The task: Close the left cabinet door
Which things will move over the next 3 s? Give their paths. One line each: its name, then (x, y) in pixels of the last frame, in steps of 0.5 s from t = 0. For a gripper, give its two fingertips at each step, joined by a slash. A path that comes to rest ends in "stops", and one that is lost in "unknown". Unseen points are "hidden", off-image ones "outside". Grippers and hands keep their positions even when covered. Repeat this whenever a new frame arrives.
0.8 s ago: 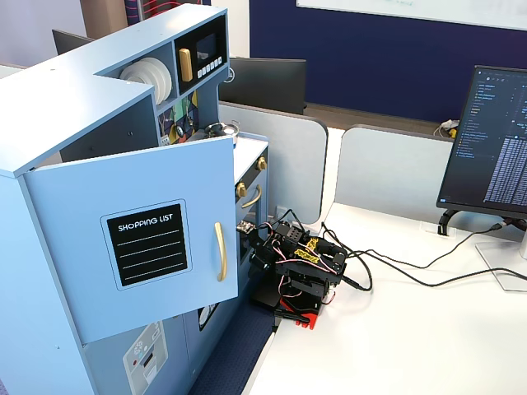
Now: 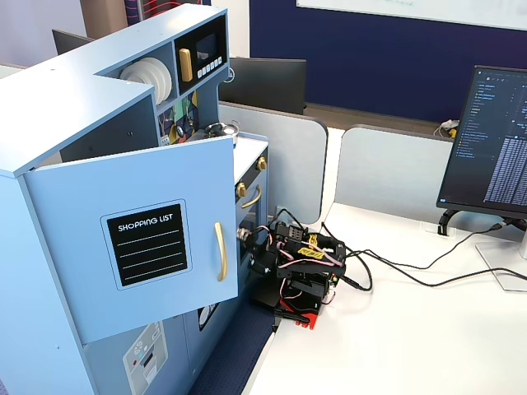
blue cabinet door with shopping list: (142, 235) (142, 235) (142, 235) (142, 235) (128, 224) (106, 214) (106, 214)
black robot gripper: (246, 281)/(252, 284) (262, 301)/(272, 304) (278, 321)/(292, 324) (228, 323)/(240, 330) (187, 272)/(198, 286) (171, 242)/(175, 253) (219, 261)/(222, 264)

